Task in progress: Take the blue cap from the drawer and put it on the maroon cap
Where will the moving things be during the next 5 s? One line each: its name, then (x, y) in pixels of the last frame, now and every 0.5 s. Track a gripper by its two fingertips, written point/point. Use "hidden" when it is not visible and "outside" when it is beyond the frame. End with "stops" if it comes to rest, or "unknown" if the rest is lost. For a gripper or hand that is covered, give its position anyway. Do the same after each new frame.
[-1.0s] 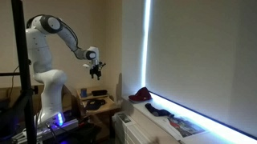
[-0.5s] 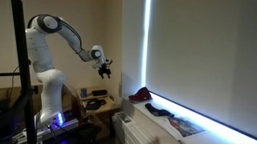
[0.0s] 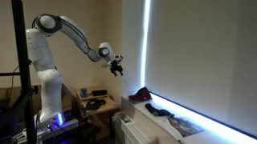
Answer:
dark blue cap: (95, 105) (95, 105) (95, 105) (95, 105) (95, 105) (95, 105) (95, 105) (95, 105) (95, 105) (97, 104) (107, 94)
gripper: (122, 75)/(117, 76) (110, 82)/(104, 81) (102, 82)/(97, 80) (93, 96)/(87, 93) (93, 102)/(87, 100) (96, 103)/(91, 102) (98, 103)/(94, 101) (98, 105)/(95, 104) (98, 105)/(98, 105) (100, 103)/(99, 103) (111, 93)/(111, 93)

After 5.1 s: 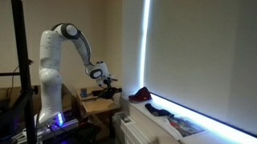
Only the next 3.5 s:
dark blue cap: (109, 93) (117, 90) (136, 83) (138, 85) (141, 88) (141, 90) (141, 93) (141, 93)
gripper: (112, 92)/(111, 92) (119, 89)/(119, 89) (138, 81)/(138, 81) (139, 84)/(139, 84) (141, 86)/(141, 86) (141, 89)/(141, 89) (140, 94)/(140, 94) (140, 94)/(141, 92)

